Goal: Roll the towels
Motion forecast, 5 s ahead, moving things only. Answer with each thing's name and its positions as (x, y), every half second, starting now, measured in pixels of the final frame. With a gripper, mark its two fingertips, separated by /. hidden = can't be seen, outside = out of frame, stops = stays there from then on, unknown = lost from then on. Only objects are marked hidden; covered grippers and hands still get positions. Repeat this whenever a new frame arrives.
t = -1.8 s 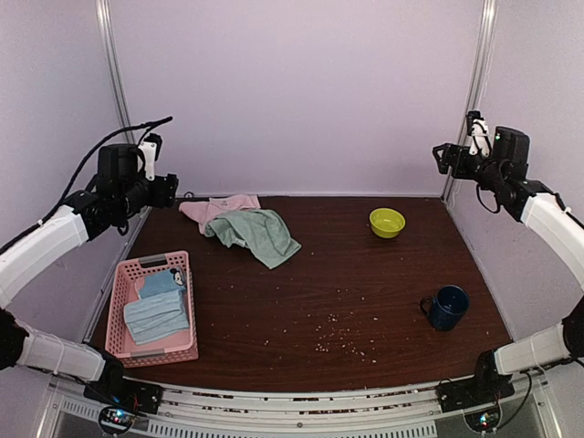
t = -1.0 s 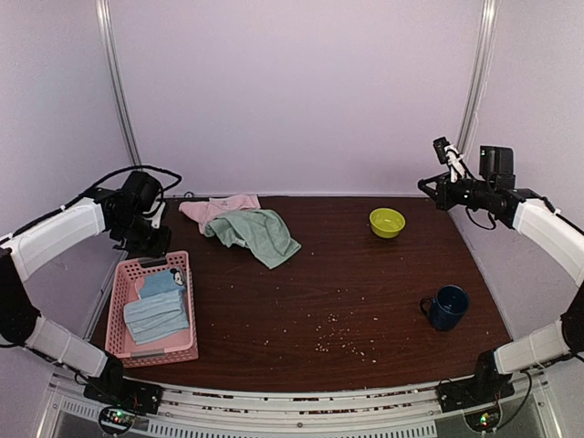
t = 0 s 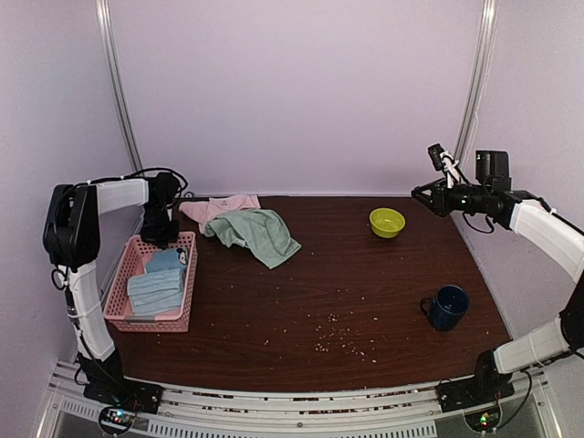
green panda towel: (256, 235) (256, 235) (256, 235) (256, 235) (257, 236) (258, 237) (288, 255) (318, 272) (324, 274) (320, 239) (337, 274)
pink plastic basket: (152, 283) (153, 276) (153, 268) (153, 261) stops
folded light blue towel: (155, 292) (155, 284) (156, 277) (156, 269) stops
blue cartoon-print towel: (166, 262) hidden hidden hidden hidden hidden hidden (166, 243) (166, 243) (166, 243) hidden
robot's left gripper: (165, 247)/(165, 247) (165, 231)/(165, 231) (208, 229)/(218, 231) (196, 272)/(207, 272) (195, 266)/(208, 266) (204, 259)/(213, 259) (209, 232)/(220, 232) (238, 254)/(249, 254) (253, 264)/(257, 263) (242, 187)/(242, 187) (226, 262)/(237, 271)
robot's right gripper: (412, 193)/(415, 191) (410, 195)/(417, 192) (338, 216)/(347, 209) (290, 245)/(303, 241) (282, 244)/(292, 242) (294, 242)/(294, 242) (359, 193)/(360, 193) (387, 248)/(387, 248) (386, 245)/(386, 244) (407, 179)/(408, 179) (414, 239)/(414, 239)

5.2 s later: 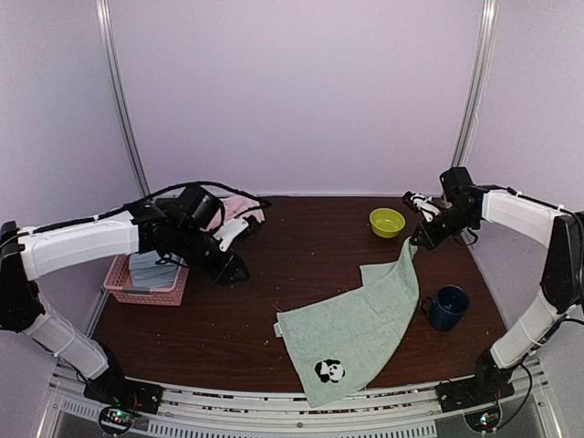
green panda towel: (354, 328) (354, 328) (353, 327) (353, 327) (353, 327) (353, 327) (349, 313) (331, 235) (315, 244) (321, 313) (320, 297)
robot's left gripper: (241, 270)/(250, 278) (308, 364)/(305, 385) (314, 388)/(307, 406) (308, 332)/(312, 351) (283, 311)/(295, 318) (281, 318)/(291, 324) (279, 315)/(279, 315) (218, 169)/(218, 169) (210, 206)/(210, 206) (211, 247)/(212, 247) (230, 259)/(231, 259)
robot's right gripper: (412, 241)/(412, 240) (410, 239)/(410, 239) (408, 231)/(408, 231) (408, 230)/(409, 230) (409, 229)/(409, 229) (408, 230)/(408, 230) (408, 228)/(408, 227) (423, 158)/(423, 158) (432, 190)/(433, 190) (438, 251)/(438, 251) (408, 251)/(408, 251)

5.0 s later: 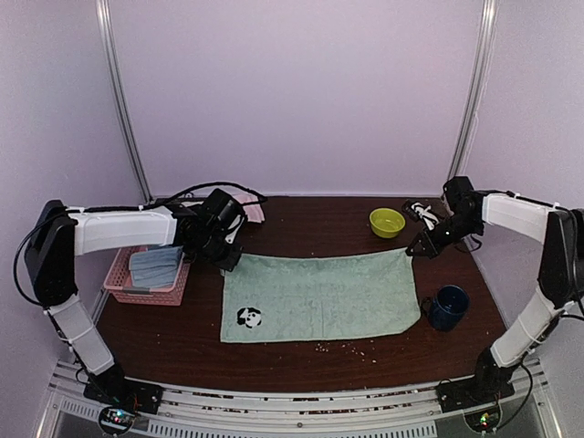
green panda towel: (320, 297) (318, 286) (317, 286) (317, 286) (313, 286) (298, 290) (298, 290) (298, 290) (298, 290) (298, 288) (296, 236)
robot's left gripper: (230, 259)/(231, 259) (232, 250)/(232, 250) (229, 241)/(241, 246) (248, 303)/(255, 307) (240, 314)/(247, 318) (215, 317)/(226, 322) (209, 246)/(224, 248) (208, 256)/(221, 258) (213, 255)/(225, 257) (220, 253)/(220, 253) (196, 193)/(196, 193)
robot's right gripper: (408, 251)/(408, 251) (398, 241)/(399, 241) (405, 224)/(414, 220) (407, 266)/(413, 260) (401, 287)/(410, 279) (379, 282)/(386, 274) (379, 245)/(389, 239) (373, 251)/(382, 246) (374, 247)/(377, 246) (376, 247)/(376, 247) (399, 190)/(399, 190)

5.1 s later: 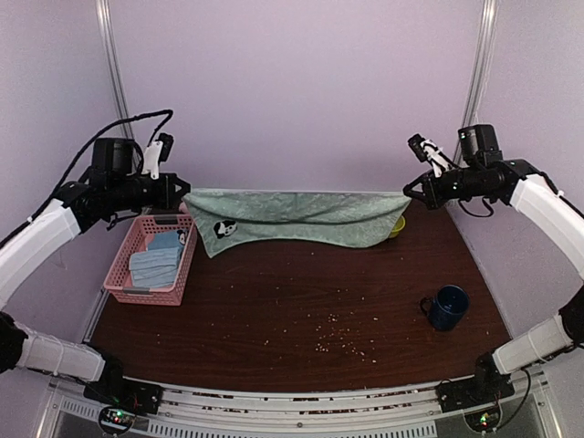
green panda towel: (295, 217) (294, 263) (298, 289) (303, 287) (307, 284) (309, 282) (309, 285) (309, 291) (309, 296) stops
robot's left gripper: (188, 187)/(188, 187) (171, 186)/(171, 186) (215, 257)/(215, 257) (220, 241)/(220, 241) (224, 243)/(224, 243) (225, 242)/(225, 242) (222, 241)/(222, 241) (217, 257)/(217, 257) (217, 270)/(217, 270) (213, 281)/(213, 281) (215, 283)/(215, 283)
robot's right gripper: (405, 190)/(406, 190) (419, 212)/(420, 212) (390, 261)/(390, 261) (386, 244)/(386, 244) (387, 241)/(387, 241) (389, 236)/(389, 236) (393, 243)/(393, 243) (394, 257)/(394, 257) (400, 265)/(400, 265) (401, 277)/(401, 277) (400, 280)/(400, 280)

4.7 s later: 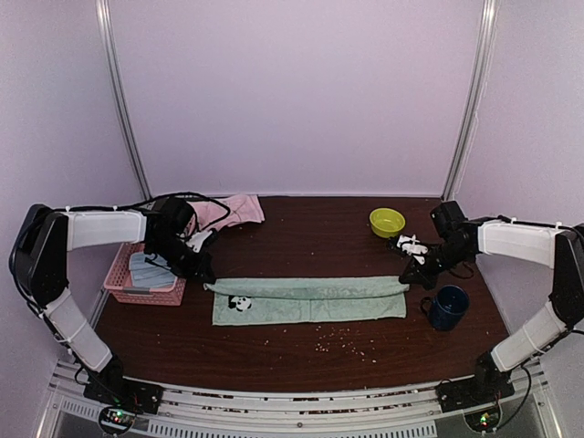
green panda towel: (308, 300) (308, 301) (308, 302) (307, 305) (304, 307) (304, 307) (304, 304) (303, 301) (303, 301) (310, 296) (318, 291)
robot's left gripper: (213, 281)/(213, 281) (216, 284)/(216, 284) (214, 297)/(214, 297) (211, 302)/(212, 302) (201, 287)/(207, 288) (232, 293)/(234, 293) (225, 307)/(228, 308) (228, 285)/(234, 287) (224, 287)/(224, 287) (224, 278)/(224, 278) (231, 293)/(231, 293)
robot's right gripper: (401, 279)/(401, 279) (400, 281)/(401, 281) (401, 294)/(401, 293) (401, 301)/(401, 299) (406, 294)/(407, 287) (389, 280)/(391, 275) (390, 280)/(392, 275) (383, 250)/(388, 245) (382, 263)/(385, 260) (385, 270)/(388, 267) (393, 261)/(398, 257)

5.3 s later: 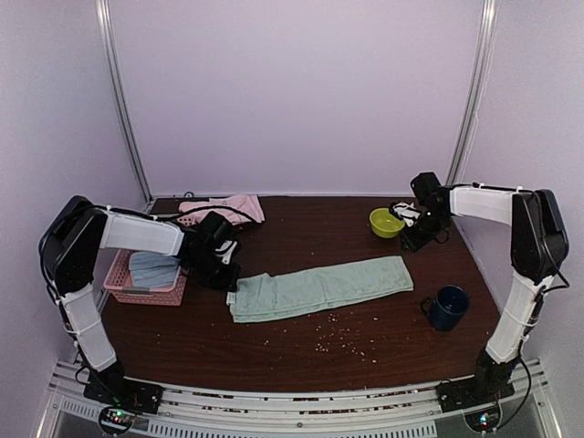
green panda towel: (320, 289) (318, 290) (323, 287) (331, 282) (336, 277) (324, 278) (317, 284) (308, 289) (303, 292) (300, 293) (298, 293)
robot's left gripper: (235, 289)/(235, 289) (225, 281)/(227, 281) (223, 282)/(226, 282) (226, 287)/(229, 287) (235, 302)/(236, 302) (243, 303)/(243, 303) (251, 303)/(251, 303) (252, 303)/(253, 303) (249, 305)/(249, 305) stops
robot's right gripper: (401, 249)/(410, 243) (402, 271)/(412, 265) (404, 275)/(408, 273) (417, 264)/(417, 264) (411, 238)/(411, 238) (372, 237)/(372, 237) (339, 250)/(340, 250) (315, 270)/(315, 270) (297, 281)/(297, 281) (281, 288)/(281, 287) (275, 296)/(275, 296)

